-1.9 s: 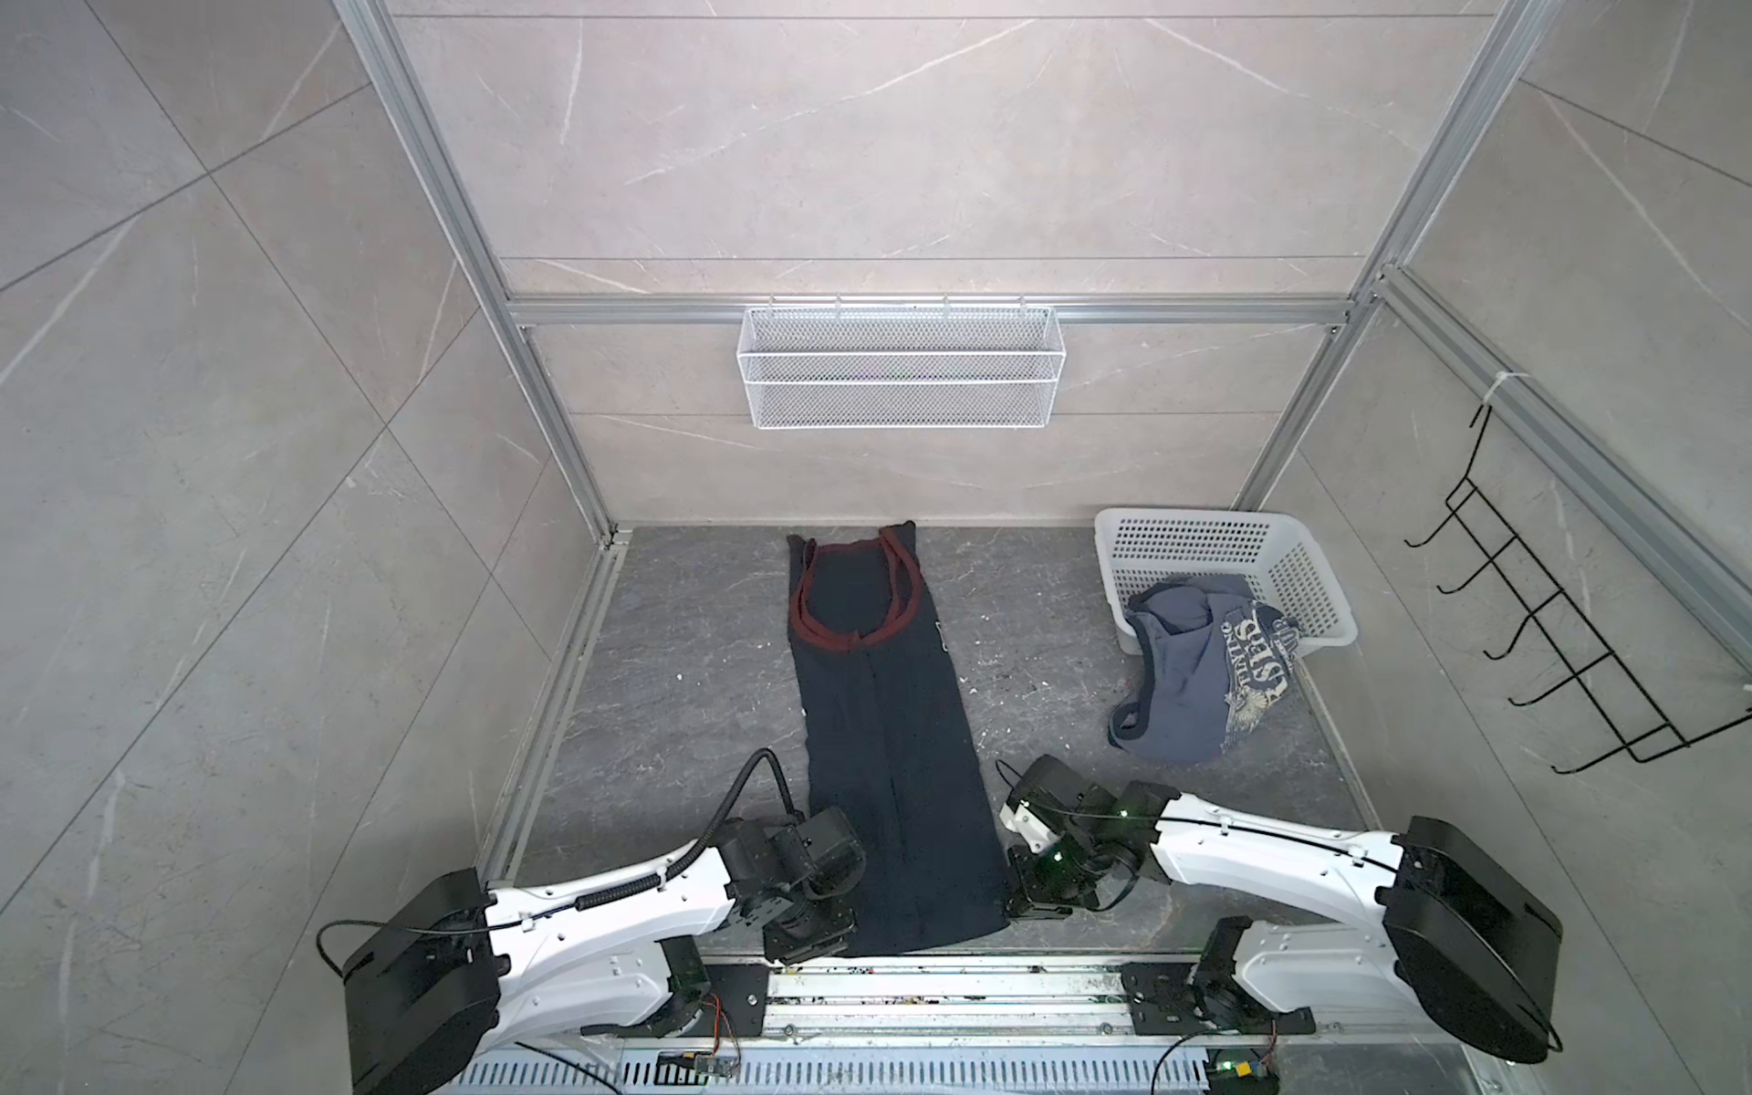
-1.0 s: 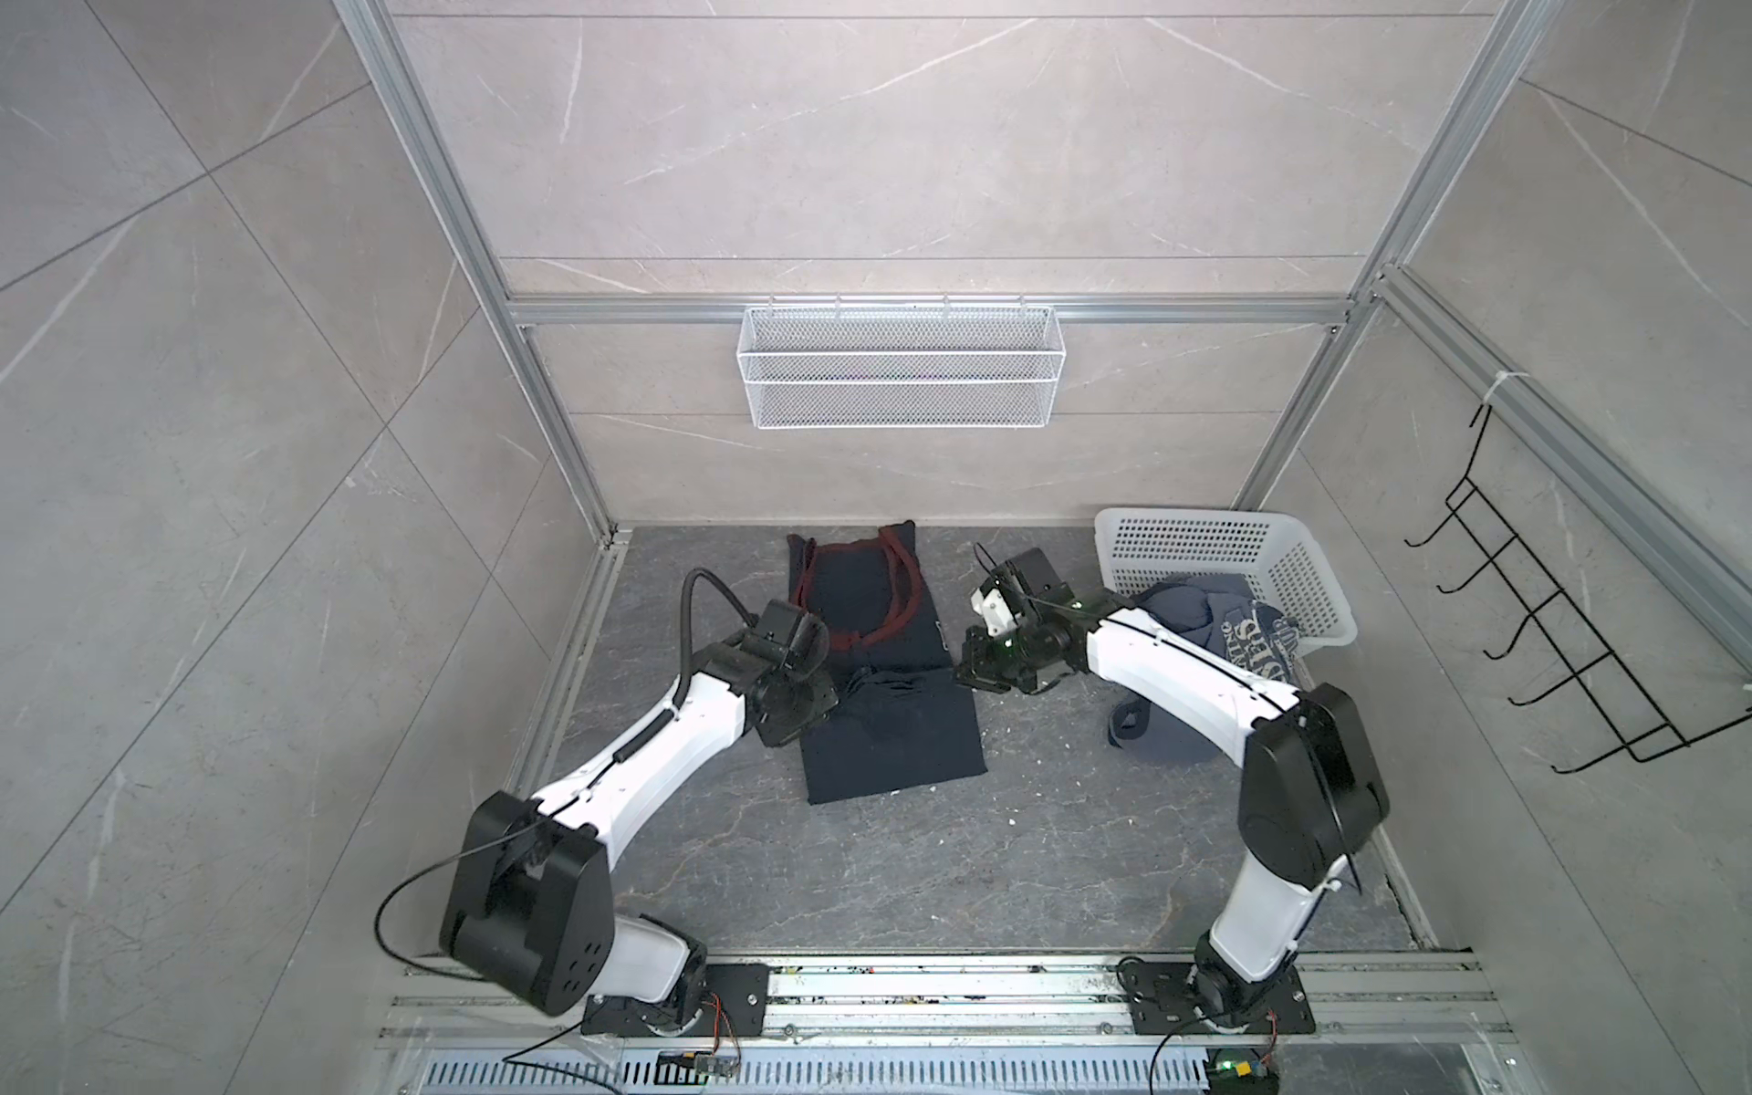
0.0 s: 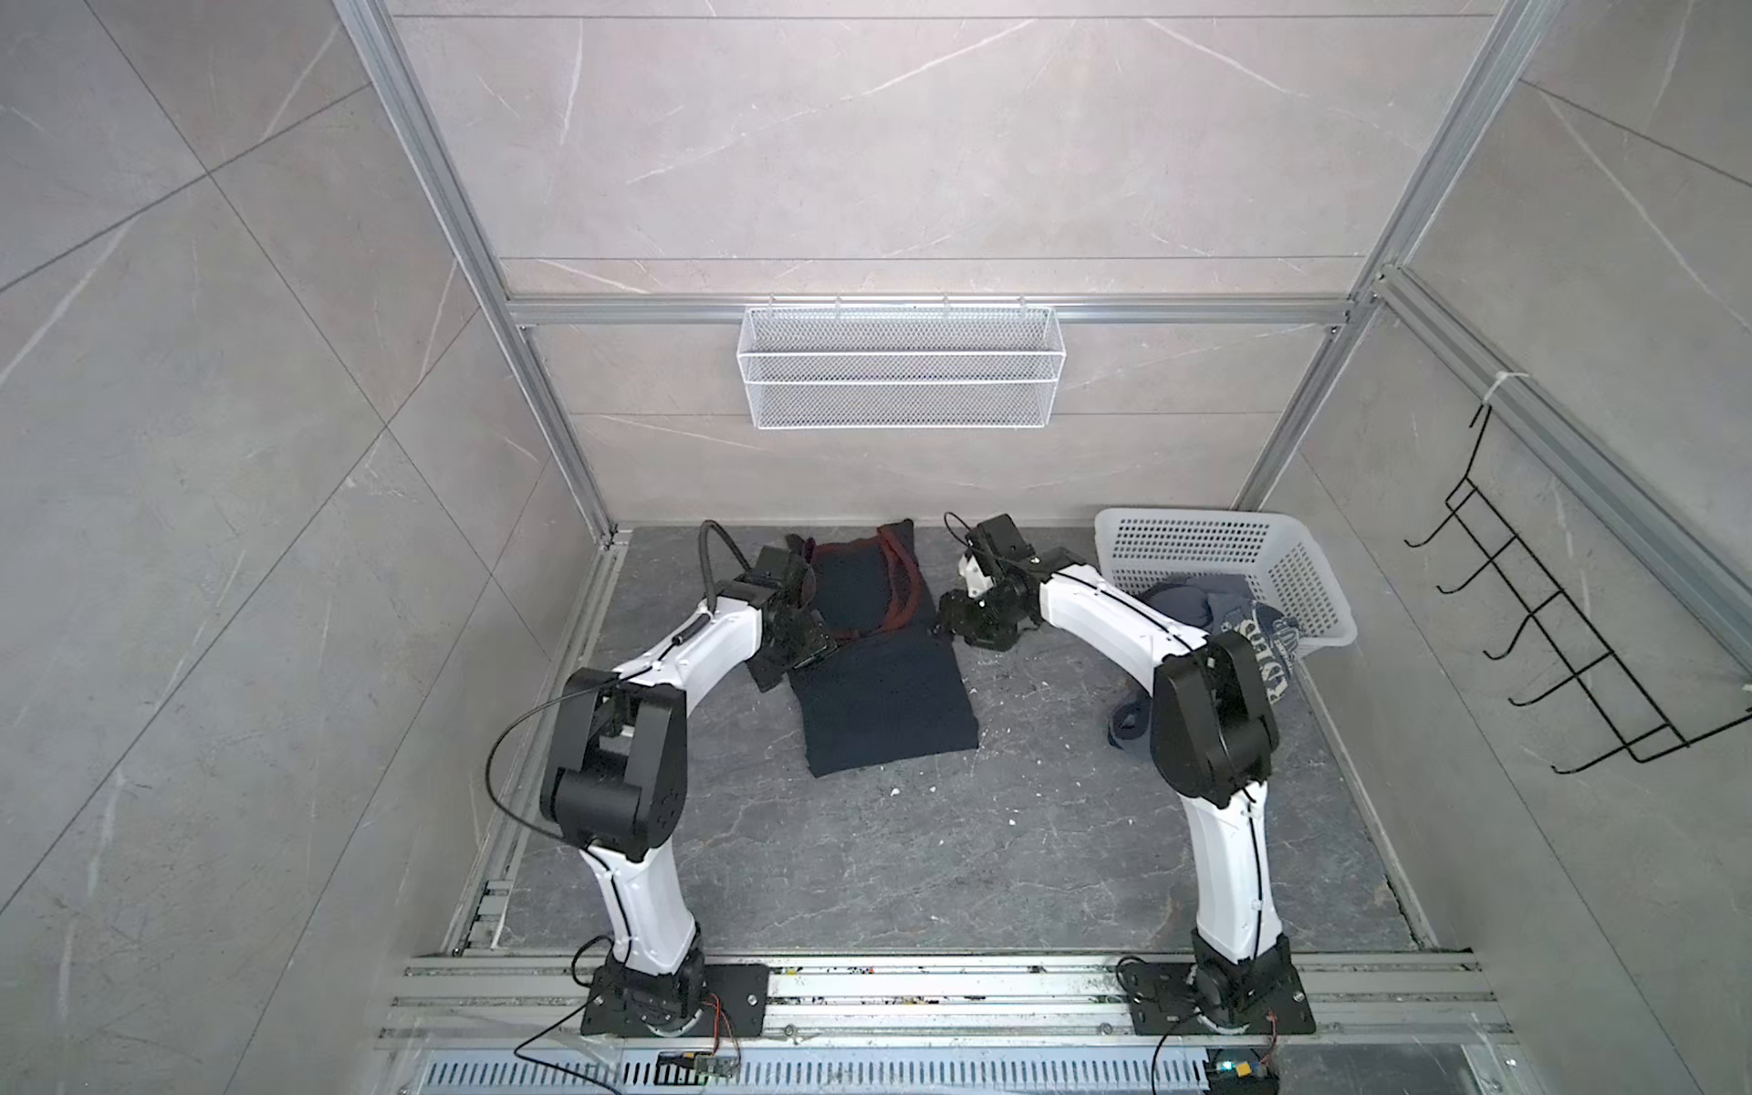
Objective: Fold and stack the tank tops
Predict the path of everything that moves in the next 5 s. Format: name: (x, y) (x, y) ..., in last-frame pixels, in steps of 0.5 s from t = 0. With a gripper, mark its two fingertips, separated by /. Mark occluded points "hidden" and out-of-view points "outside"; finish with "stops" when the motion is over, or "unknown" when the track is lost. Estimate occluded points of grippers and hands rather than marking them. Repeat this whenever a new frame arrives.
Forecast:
navy tank top with number 23: (879, 654) (878, 653) (876, 652) (875, 660) (872, 675) (871, 690) (876, 681) (875, 662) (867, 637) (865, 635) (862, 619)
robot's left gripper: (783, 677)/(826, 650) (787, 776)/(838, 747) (803, 786)/(840, 762) (818, 772)/(836, 759) (819, 766)/(821, 765) (812, 777)/(815, 776) (813, 703)/(815, 701) (799, 631)/(801, 630) (790, 612)/(791, 610) (791, 604)/(792, 602) (787, 584)/(807, 559)
robot's right gripper: (934, 635)/(968, 642) (968, 730)/(1003, 739) (959, 738)/(988, 749) (960, 749)/(970, 753) (965, 753)/(966, 753) (979, 753)/(980, 753) (952, 657)/(954, 658) (923, 582)/(924, 582) (891, 550)/(892, 551) (898, 564)/(899, 564) (888, 540)/(913, 547)

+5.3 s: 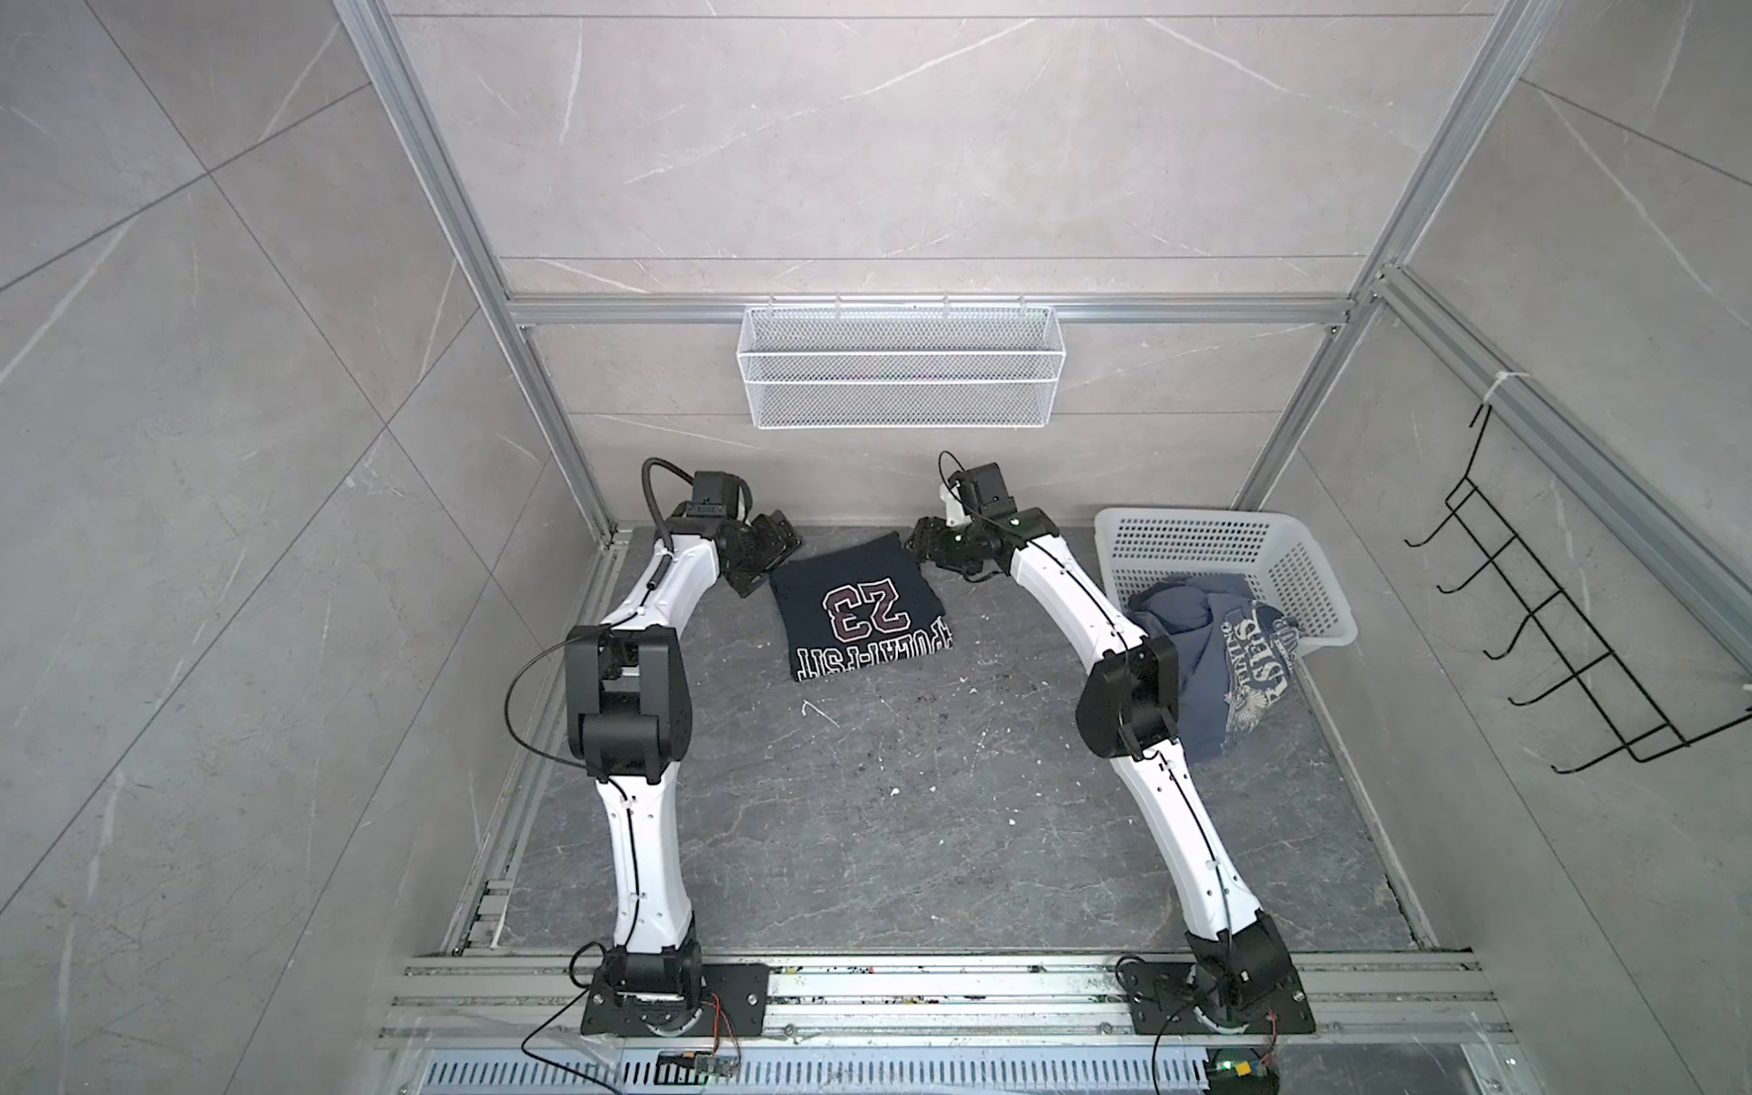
navy tank top with number 23: (860, 608) (863, 608) (875, 644) (896, 726) (906, 747) (906, 747) (907, 746) (909, 739) (908, 728) (909, 722) (920, 707)
robot's left gripper: (770, 576)/(804, 542) (767, 608)/(804, 575) (799, 626)/(823, 606) (818, 741)/(854, 719) (795, 700)/(829, 676) (809, 711)/(831, 697) (818, 706)/(830, 698) (830, 672)/(835, 669) (850, 653)/(857, 649) (861, 628)/(865, 626) (887, 630)/(896, 626)
robot's right gripper: (904, 548)/(934, 556) (902, 561)/(933, 568) (895, 612)/(921, 616) (937, 719)/(974, 722) (932, 631)/(966, 635) (929, 654)/(946, 656) (930, 656)/(933, 656) (957, 646)/(958, 646) (976, 653)/(978, 653) (986, 641)/(988, 641) (1003, 675)/(1004, 676)

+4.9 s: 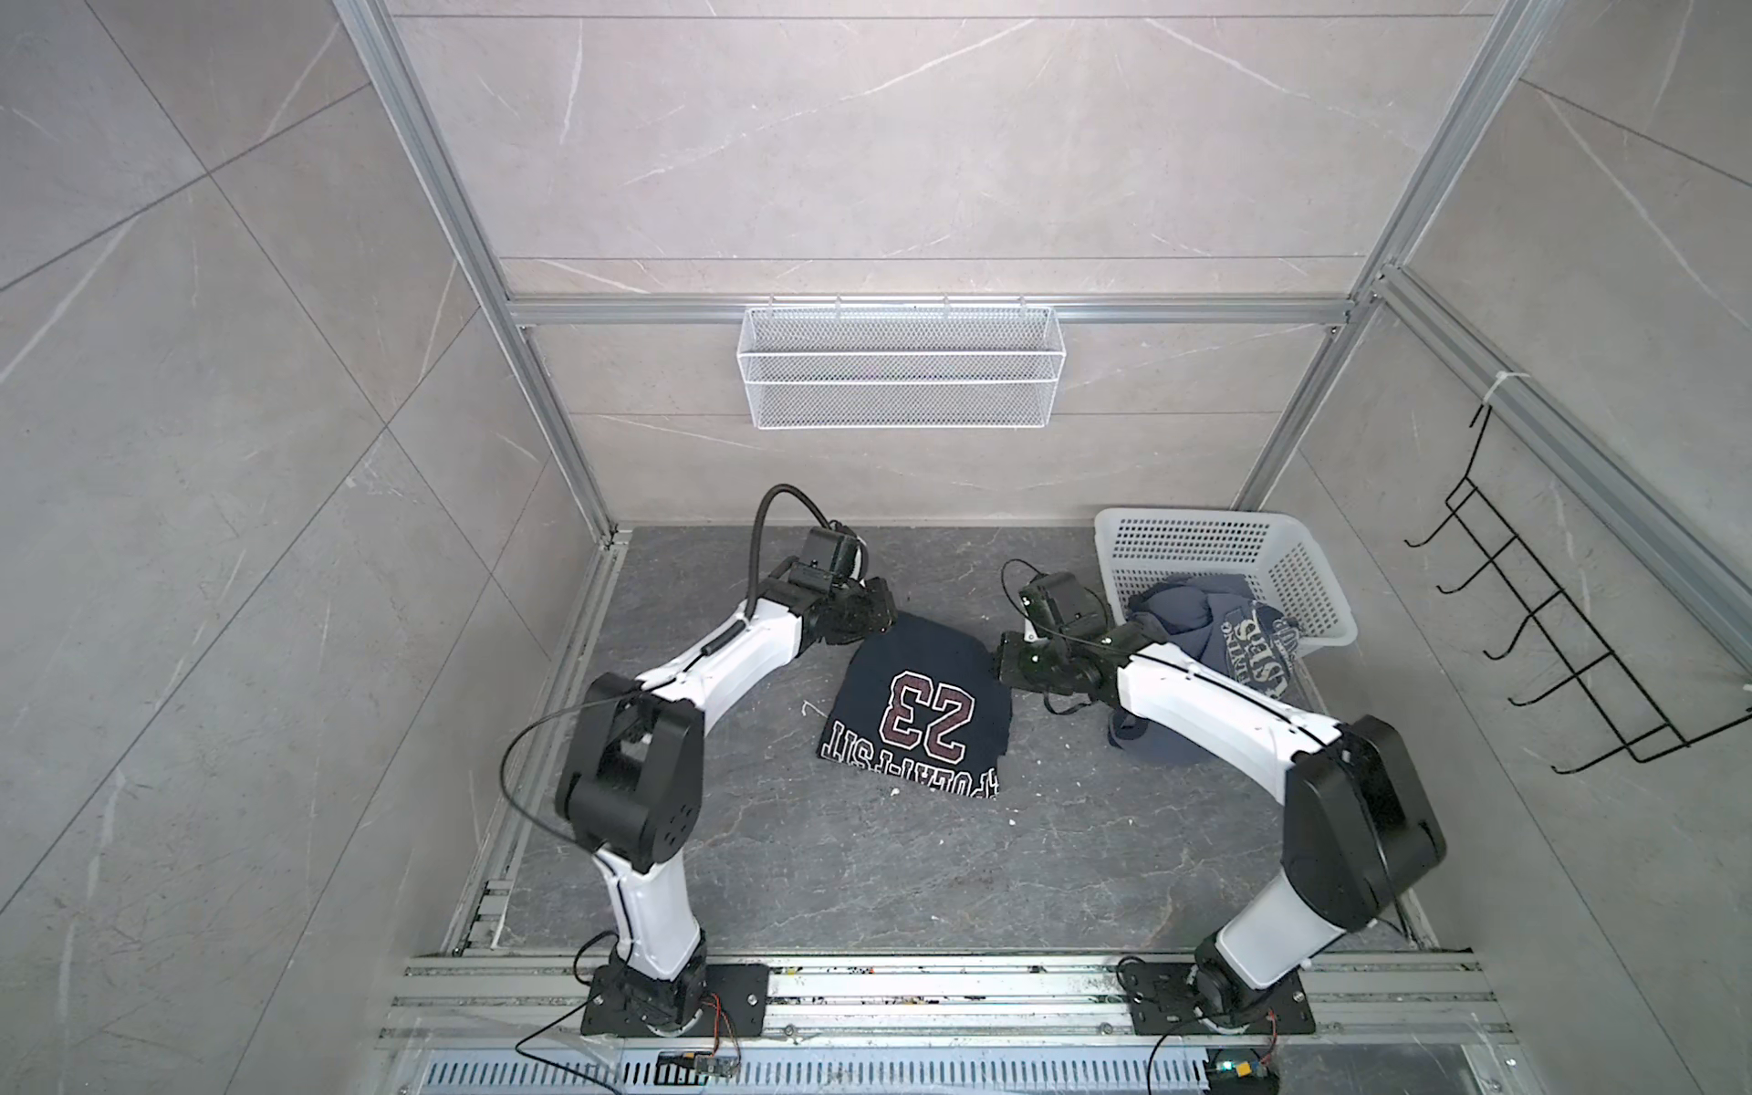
navy tank top with number 23: (920, 706) (919, 708) (918, 710) (906, 705) (851, 670) (805, 657) (805, 657) (746, 626) (702, 602) (689, 595) (687, 594)
robot's left gripper: (890, 618)/(896, 615) (861, 629)/(881, 620) (837, 631)/(876, 617) (864, 663)/(898, 650) (776, 647)/(807, 626) (713, 628)/(756, 598) (786, 685)/(835, 662) (709, 671)/(762, 657) (635, 619)/(691, 614) (659, 612)/(722, 588) (701, 691)/(757, 660)
robot's right gripper: (1003, 666)/(1004, 666) (996, 647)/(1017, 652) (995, 655)/(1033, 661) (971, 678)/(999, 681) (900, 626)/(931, 629) (869, 622)/(914, 628) (960, 661)/(1012, 666) (1000, 694)/(1055, 698) (1050, 682)/(1113, 689) (1175, 631)/(1237, 658) (1196, 641)/(1219, 653)

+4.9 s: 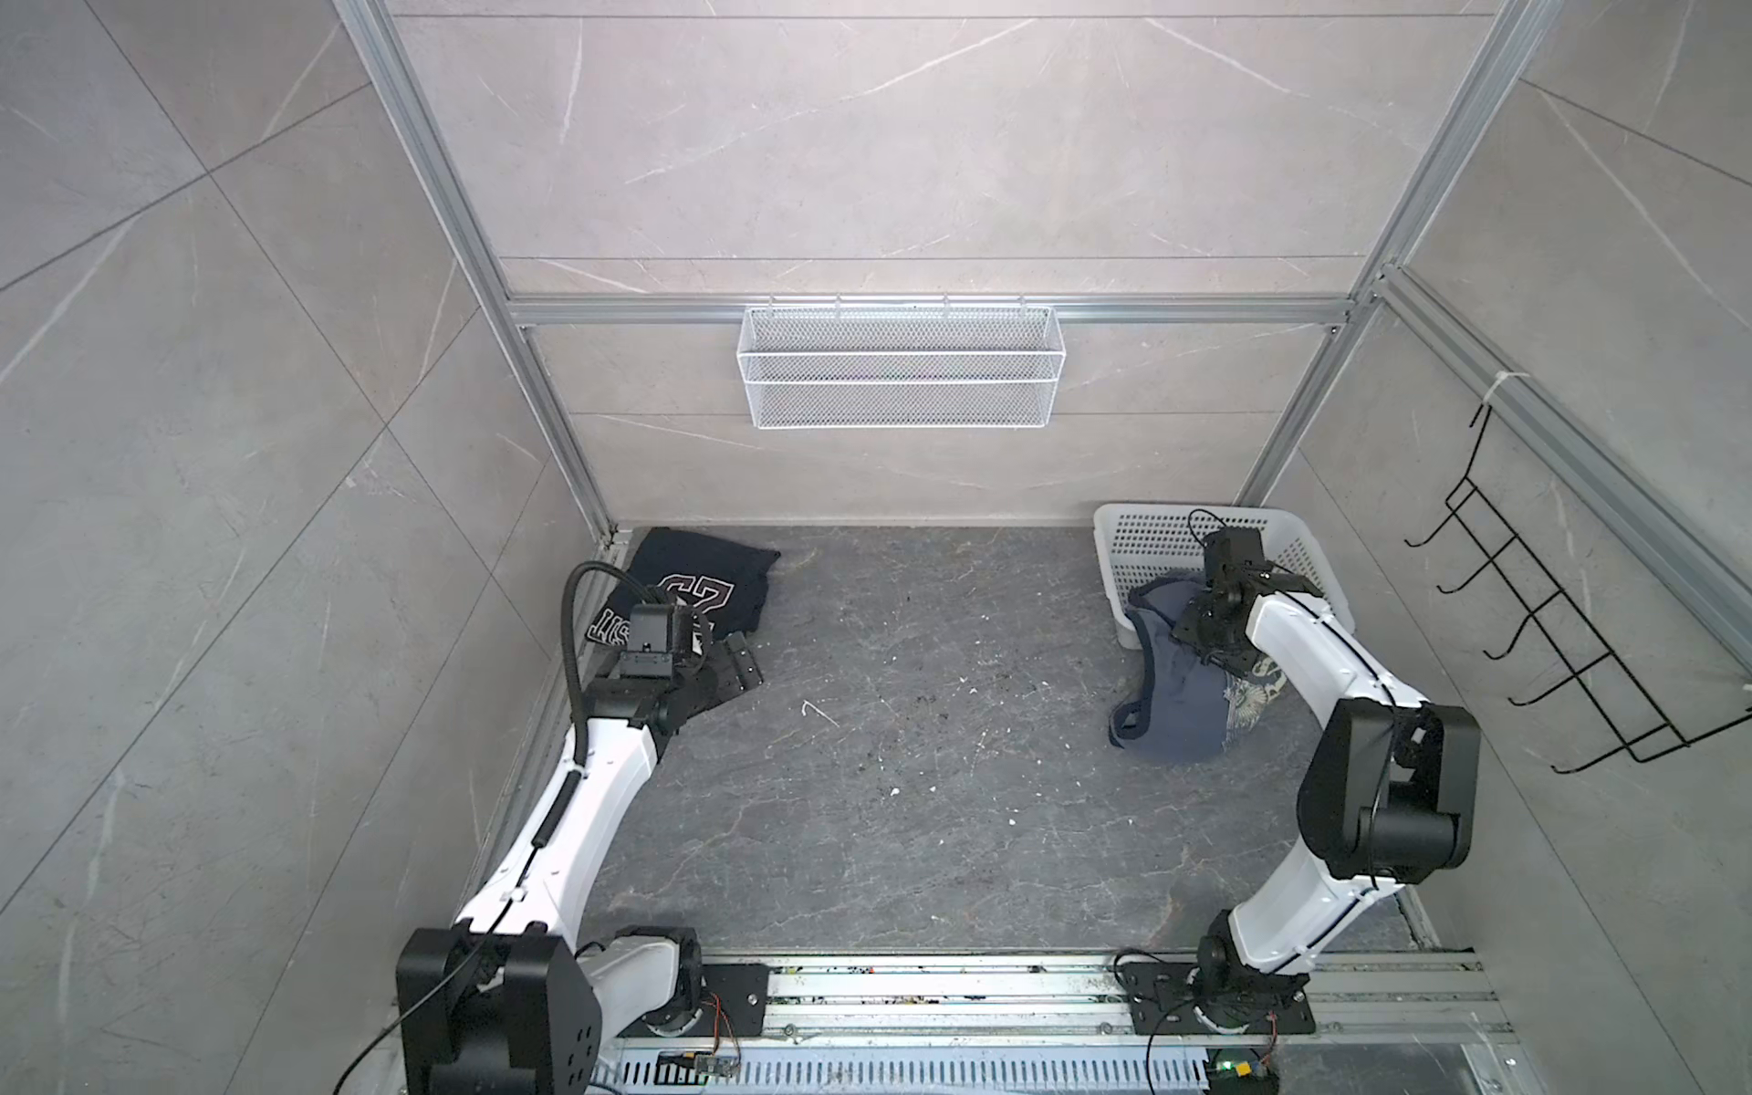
blue-grey printed tank top: (1202, 665) (1197, 643) (1111, 567) (965, 674) (905, 716) (903, 714) (903, 716) (903, 717) (917, 687) (933, 471) (917, 649)
robot's left gripper: (698, 690)/(754, 659) (738, 694)/(793, 668) (735, 697)/(790, 672) (725, 737)/(781, 709) (746, 773)/(802, 746) (808, 643)/(852, 622) (863, 643)/(904, 630) (881, 653)/(888, 651) (863, 569)/(864, 569) (812, 353)/(814, 353) (835, 696)/(854, 697)
robot's right gripper: (1189, 639)/(1228, 660) (1226, 588)/(1228, 589) (1102, 474)/(1104, 474) (853, 633)/(898, 620) (1026, 668)/(1074, 672) (1038, 687)/(1077, 702) (1026, 693)/(1061, 708) (1037, 708)/(1040, 709) (1067, 627)/(1067, 627) (1114, 395)/(1115, 395) (1041, 688)/(1061, 692)

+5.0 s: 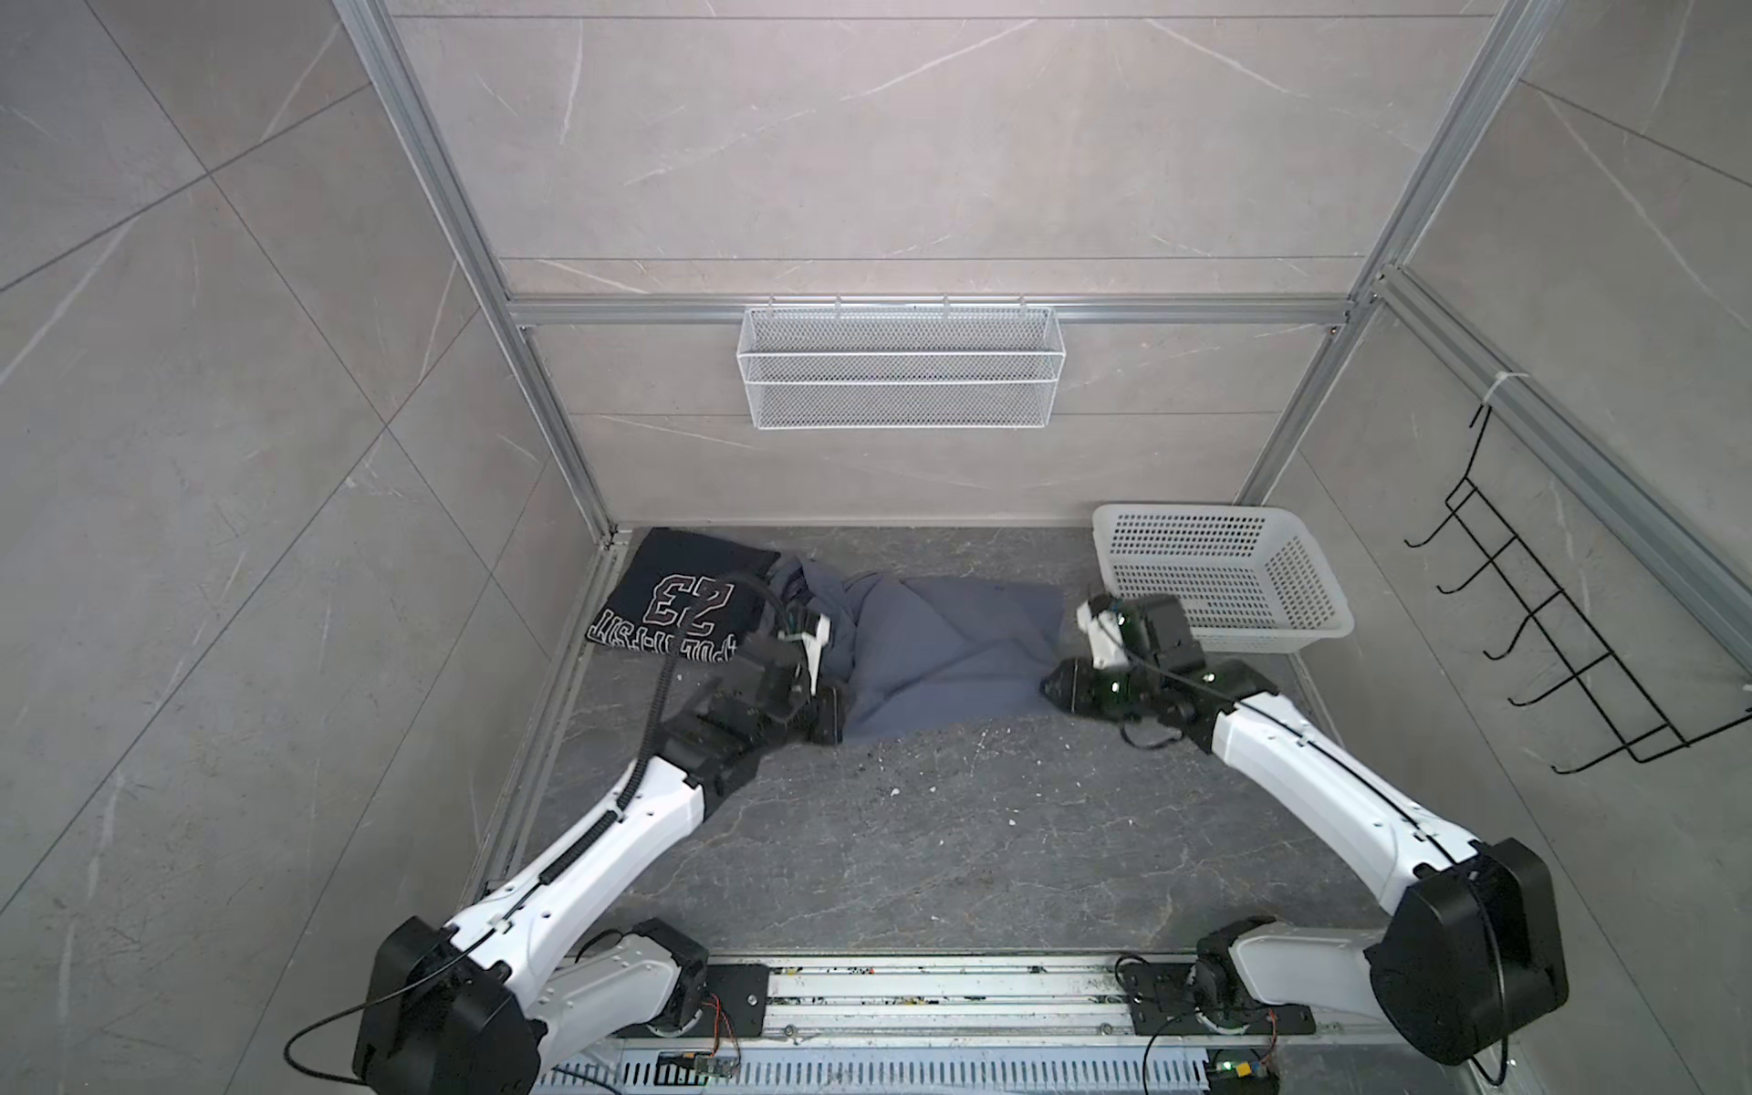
blue-grey printed tank top: (917, 649) (928, 690) (928, 690) (928, 690) (928, 690) (928, 690) (927, 687) (925, 663) (923, 610) (933, 595) (957, 635)
robot's left gripper: (836, 695)/(854, 696) (807, 696)/(849, 684) (815, 735)/(850, 727) (829, 748)/(835, 747) (816, 722)/(817, 721) (802, 721)/(803, 721) (797, 725)/(798, 725) (781, 714)/(782, 714) (726, 550)/(727, 550) (684, 455)/(685, 454) (753, 491)/(754, 490)
robot's right gripper: (1041, 686)/(1061, 691) (1054, 711)/(1090, 723) (1056, 732)/(1091, 745) (1060, 738)/(1095, 751) (1048, 740)/(1076, 750) (1005, 683)/(1030, 693) (1007, 694)/(1015, 697) (1081, 679)/(1083, 680) (1139, 545)/(1140, 546) (1246, 442)/(1248, 442) (1154, 448)/(1155, 449)

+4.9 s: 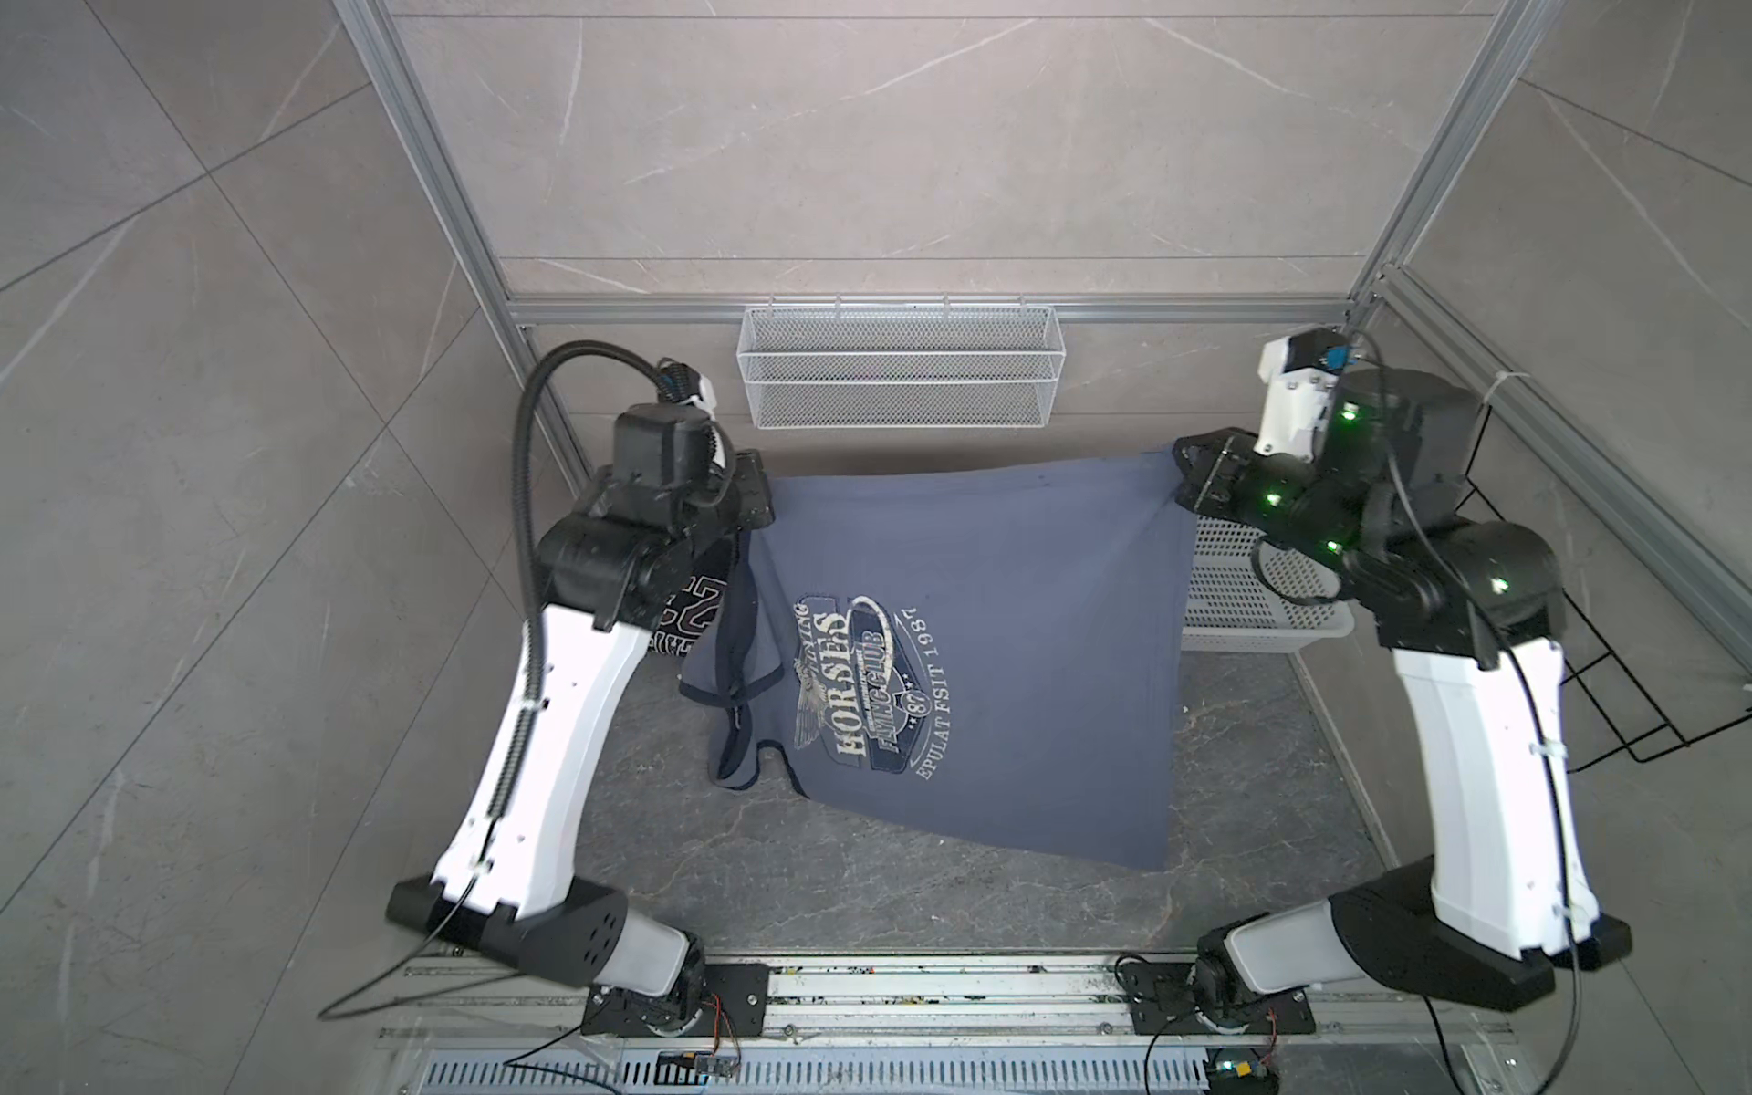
blue-grey printed tank top: (964, 652) (931, 567) (943, 639) (950, 692) (949, 712) (947, 712) (946, 706) (944, 695) (943, 688) (941, 675) (936, 640)
robot's left gripper: (744, 475)/(746, 475) (750, 439)/(751, 439) (801, 560)/(802, 560) (842, 795)/(872, 791) (705, 805)/(736, 779) (724, 783)/(745, 760) (739, 775)/(743, 771) (673, 658)/(674, 657) (723, 669)/(724, 668) (672, 623)/(673, 622) (603, 500)/(604, 499)
robot's right gripper: (1179, 446)/(1181, 446) (1141, 427)/(1143, 427) (1167, 535)/(1169, 536) (1154, 708)/(1156, 709) (1152, 698)/(1153, 698) (1144, 702)/(1146, 703) (1143, 703)/(1145, 703) (1162, 664)/(1164, 665) (1158, 668)/(1159, 669) (1226, 611)/(1228, 612) (1258, 502)/(1260, 503)

